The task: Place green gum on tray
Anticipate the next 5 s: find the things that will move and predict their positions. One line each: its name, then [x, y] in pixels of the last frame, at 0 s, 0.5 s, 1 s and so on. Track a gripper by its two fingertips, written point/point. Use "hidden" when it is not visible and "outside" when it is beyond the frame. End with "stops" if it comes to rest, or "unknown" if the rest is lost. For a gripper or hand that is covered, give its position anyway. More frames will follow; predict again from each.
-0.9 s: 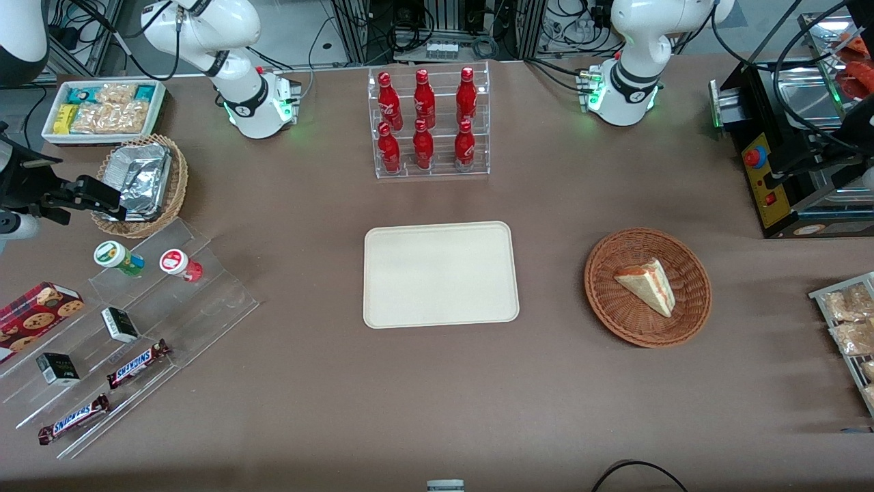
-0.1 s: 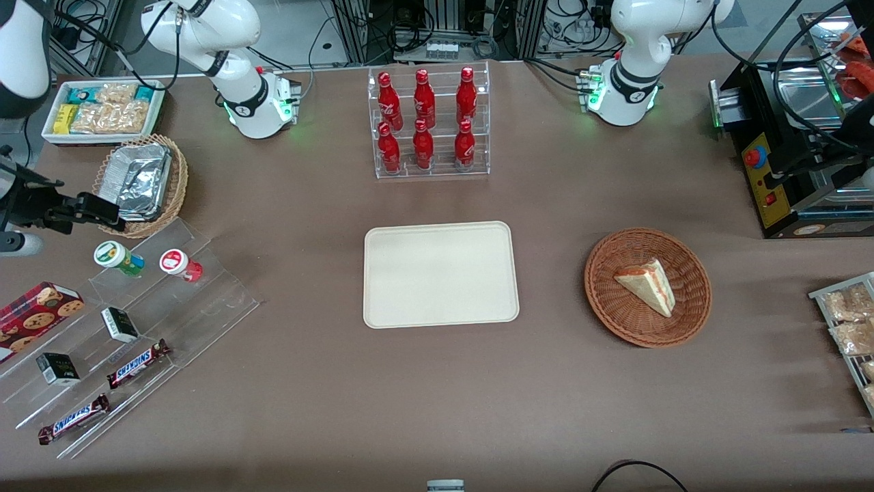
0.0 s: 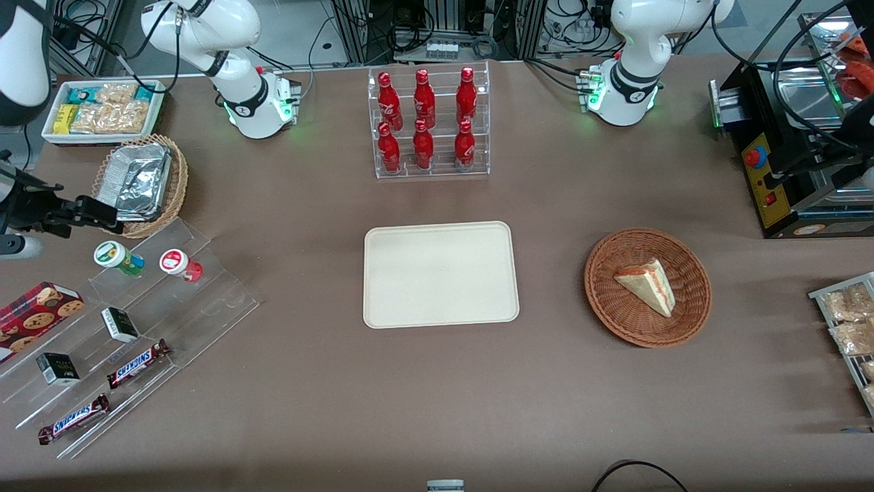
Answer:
green gum canister with white lid: [119, 258] [119, 258] [119, 258] [119, 258] [119, 258] [135, 254] [166, 245] [196, 237] [300, 245] [398, 255] [434, 261]
gripper: [72, 234]/[120, 230] [56, 260]/[103, 244] [64, 274]/[108, 251] [85, 272]/[126, 250] [91, 269]/[130, 249] [100, 268]/[125, 255] [96, 260]/[122, 245] [166, 243]/[195, 230] [296, 227]/[325, 223] [387, 254]/[411, 256] [424, 263]/[447, 266]

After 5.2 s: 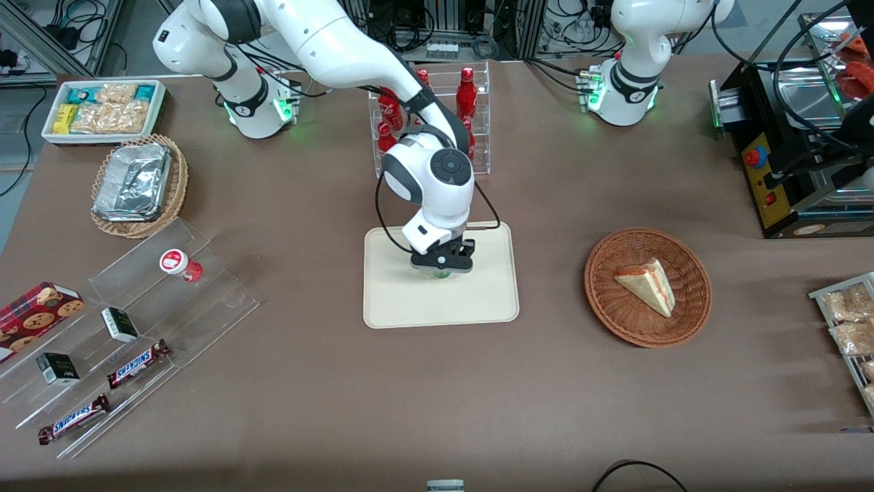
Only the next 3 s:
gripper: [430, 262]/[452, 264] [433, 259]/[455, 262] [423, 259]/[460, 262] [360, 244]/[404, 244] [265, 208]/[313, 207] [151, 212]/[200, 211] [123, 216]/[172, 217]

